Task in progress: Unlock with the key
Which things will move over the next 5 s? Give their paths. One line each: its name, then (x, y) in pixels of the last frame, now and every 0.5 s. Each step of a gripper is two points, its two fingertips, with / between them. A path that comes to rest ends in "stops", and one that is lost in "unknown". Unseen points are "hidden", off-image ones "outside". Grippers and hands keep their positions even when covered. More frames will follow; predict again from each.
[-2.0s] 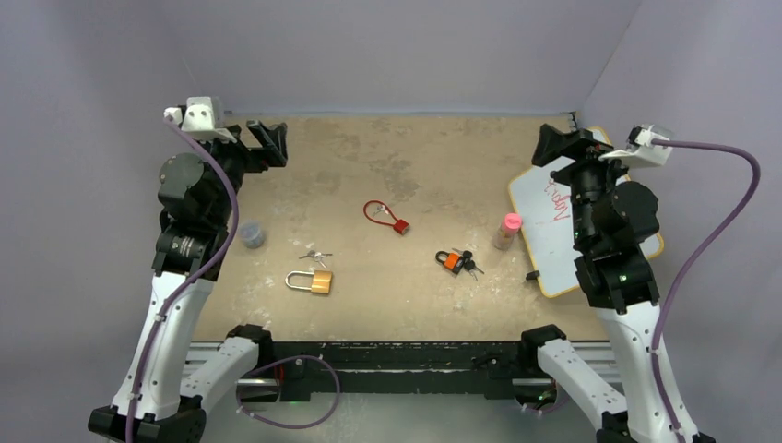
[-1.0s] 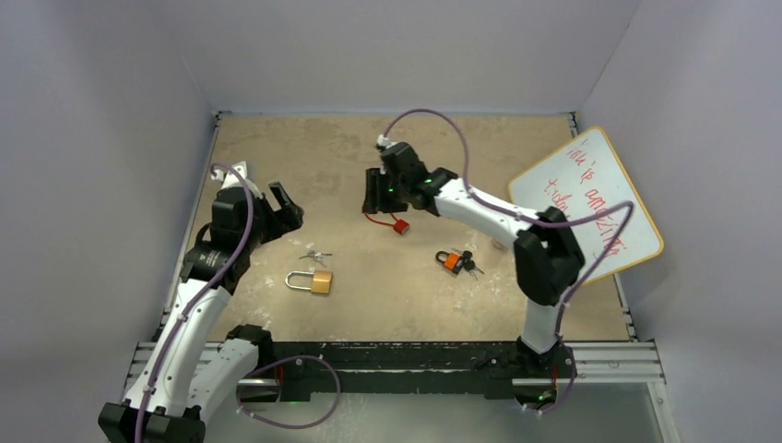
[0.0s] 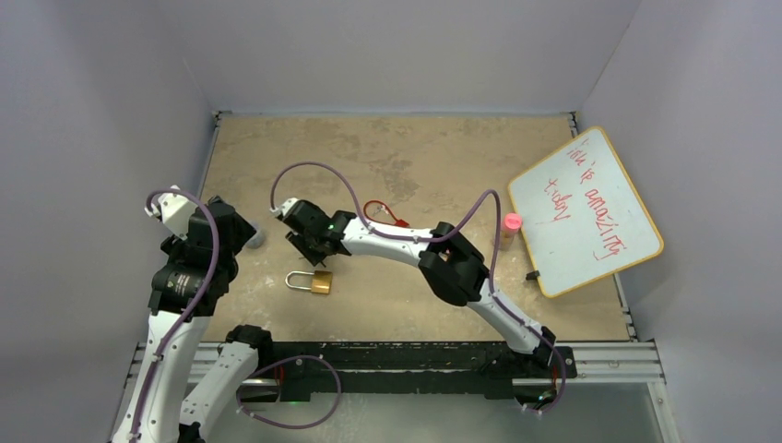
silver keys on a ring: (315, 256) (315, 256) (318, 259) (327, 260) (330, 255) (333, 249) (332, 248) (327, 242) (331, 222) (341, 202) (343, 201)
robot's left gripper: (207, 248)/(237, 222) (211, 245)/(241, 219) (222, 251)/(250, 225) (254, 265)/(280, 237) (295, 244)/(318, 227) (315, 231)/(326, 224) (319, 235)/(326, 231) (324, 233)/(325, 233) (324, 205)/(326, 205) (342, 178)/(343, 179) (346, 188)/(346, 189)
robot's right gripper: (312, 256)/(319, 248) (309, 255)/(312, 250) (317, 255)/(318, 255) (332, 250)/(332, 250) (334, 232)/(334, 232) (337, 241)/(337, 241) (334, 246)/(334, 246) (329, 240)/(335, 240) (340, 207)/(353, 201) (333, 205)/(337, 196) (335, 203)/(335, 201)

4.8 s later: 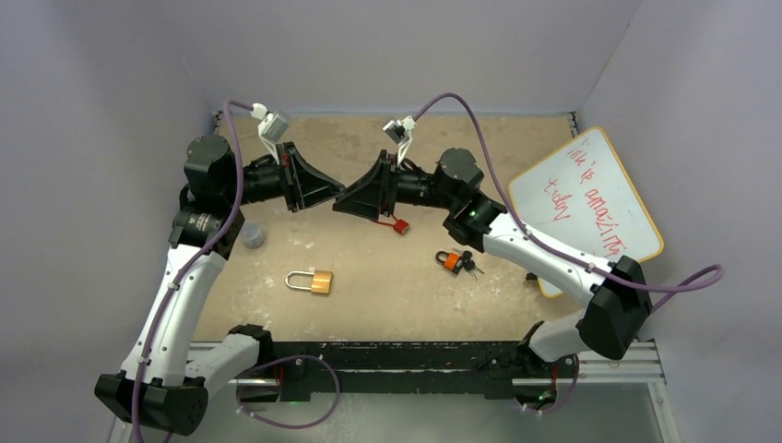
silver keys on a ring: (342, 198) (345, 206) (343, 202) (345, 200) (349, 197) (351, 196) (348, 196) (347, 196) (349, 199) (364, 215) (378, 241)
robot's left gripper: (345, 186)/(346, 188) (345, 183)/(347, 186) (338, 176)/(343, 182) (339, 174)/(339, 174) (339, 173)/(339, 173) (343, 174)/(343, 174) (342, 172)/(342, 172) (342, 172)/(342, 172) (342, 171)/(342, 172) (301, 187)/(321, 169) (293, 297)/(316, 267)
robot's right gripper: (333, 204)/(336, 198) (336, 201)/(336, 201) (339, 194)/(339, 194) (340, 193)/(340, 193) (345, 191)/(348, 187) (351, 189)/(353, 185) (346, 191)/(347, 189) (344, 189)/(344, 186) (346, 185)/(346, 185) (360, 204)/(360, 204) (377, 238)/(377, 238)

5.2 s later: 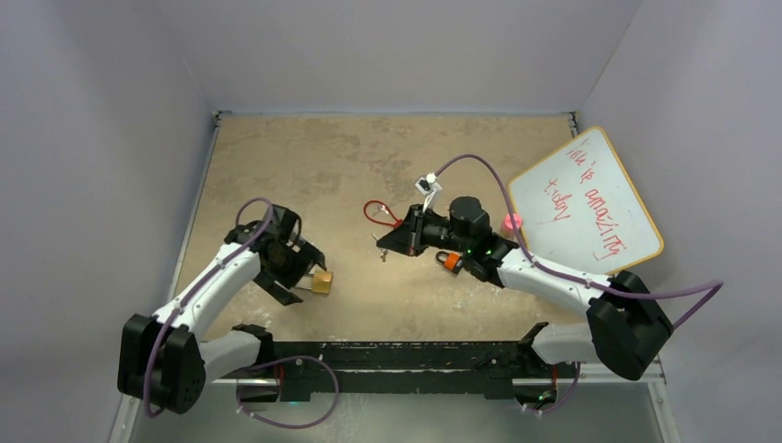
brass padlock: (310, 281) (310, 281) (313, 283) (332, 264) (345, 252) (344, 252) (343, 253) (340, 252) (337, 250) (343, 235) (361, 204)
silver keys on a ring: (382, 251) (384, 252) (385, 255) (377, 282) (371, 291) (369, 283) (368, 277) (364, 273) (360, 266) (362, 252) (374, 223)
robot's left gripper: (300, 299)/(323, 269) (307, 294)/(326, 262) (313, 298)/(327, 275) (332, 283)/(347, 268) (351, 270)/(366, 253) (351, 270)/(366, 253) (349, 270)/(364, 254) (348, 267)/(361, 249) (346, 267)/(359, 249) (348, 261)/(361, 243) (366, 218)/(373, 200)
robot's right gripper: (378, 241)/(378, 241) (379, 243)/(379, 243) (380, 246)/(380, 246) (377, 270)/(377, 270) (367, 287)/(367, 287) (366, 277)/(366, 277) (364, 272)/(364, 272) (359, 268)/(359, 268) (355, 262)/(355, 262) (355, 256)/(355, 256) (367, 219)/(367, 219)

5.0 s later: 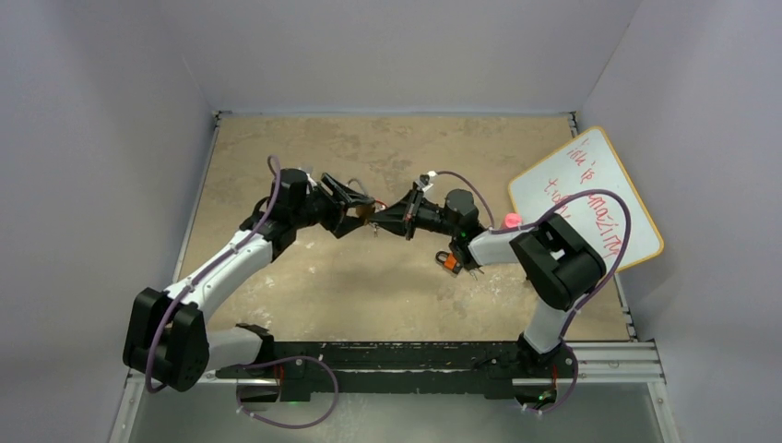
brass padlock: (362, 203) (358, 200) (326, 212) (305, 215) (313, 214) stops
silver keys on a ring: (374, 223) (373, 219) (335, 230) (309, 241) (315, 242) stops
black-headed keys: (469, 262) (469, 262) (469, 262) (469, 262) (469, 262) (469, 262) (469, 262) (469, 262) (466, 258) (464, 261) (449, 251)
robot's left gripper: (366, 219)/(373, 200) (368, 205)/(376, 190) (323, 220)/(341, 209) (296, 228)/(316, 221) (305, 224)/(327, 218) (301, 199)/(331, 190) (307, 212)/(335, 201) (310, 220)/(338, 210) (312, 221)/(339, 210) (361, 243)/(383, 230) (398, 245)/(417, 233)
robot's right gripper: (367, 219)/(367, 219) (370, 205)/(372, 220) (394, 209)/(413, 214) (409, 225)/(432, 230) (427, 234)/(454, 238) (452, 249)/(474, 253) (468, 253)/(480, 257) (456, 253)/(471, 257) (455, 250)/(462, 251) (456, 254)/(463, 255) (445, 246)/(452, 247)

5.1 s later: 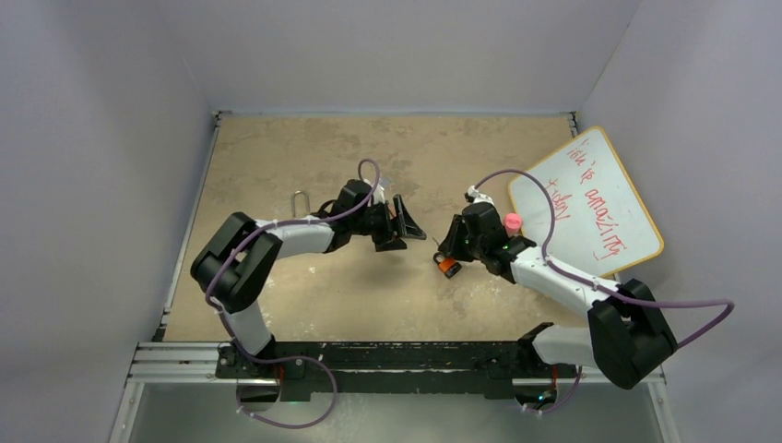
orange and black padlock: (447, 264) (447, 264) (447, 264) (447, 264) (447, 264) (447, 264) (447, 264) (447, 264) (447, 264) (446, 263) (431, 261)
black-headed keys: (445, 248) (440, 249) (434, 241) (427, 231) (423, 236) (419, 240) (418, 243) (432, 247) (473, 253) (483, 257) (482, 261)
robot's left gripper: (407, 244)/(424, 235) (430, 244)/(435, 241) (432, 240)/(433, 239) (430, 211)/(431, 212) (424, 220)/(424, 222) (424, 222)/(424, 224) (422, 221)/(422, 223) (402, 191)/(418, 206) (408, 229)/(430, 226) (440, 253)/(459, 248) (429, 251)/(450, 249)
robot's right gripper: (441, 247)/(447, 248) (436, 249)/(442, 249) (425, 244)/(444, 244) (426, 222)/(440, 215) (418, 229)/(420, 225) (414, 235)/(414, 234) (414, 234)/(414, 233) (423, 227)/(423, 227) (480, 237)/(480, 237) (488, 244)/(488, 244) (487, 248)/(487, 248)

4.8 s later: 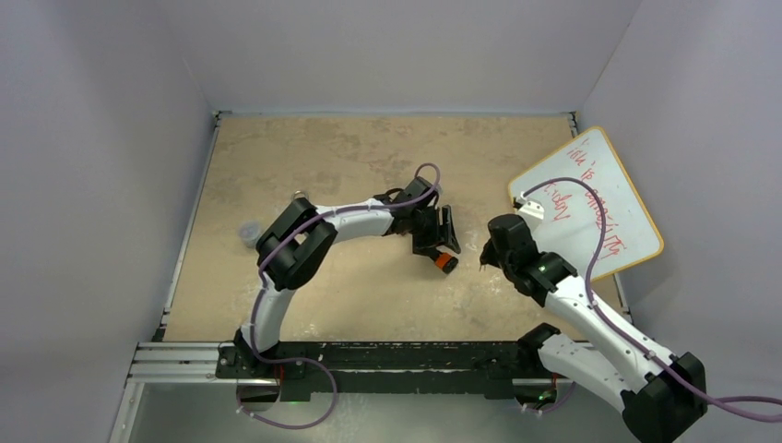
orange and black padlock: (444, 261) (404, 261) (386, 262) (385, 262) (384, 263) (382, 263) (379, 264) (379, 266) (379, 268) (358, 272) (347, 274)
black-headed keys: (484, 261) (478, 263) (464, 262) (450, 268) (437, 275) (435, 279) (427, 281) (418, 291) (409, 302) stops
robot's left gripper: (438, 254)/(458, 250) (399, 255)/(418, 260) (383, 247)/(409, 251) (366, 272)/(397, 258) (374, 273)/(399, 256) (378, 271)/(393, 263) (375, 274)/(391, 265) (378, 275)/(395, 266) (376, 277)/(393, 268) (343, 279)/(362, 274) (340, 281)/(359, 277)
robot's right gripper: (488, 245)/(488, 245) (482, 251)/(482, 251) (467, 252)/(467, 252) (449, 257)/(449, 257) (435, 268)/(435, 268) (433, 268)/(433, 268) (425, 274)/(425, 274) (415, 293)/(415, 293) (405, 297)/(405, 297) stops

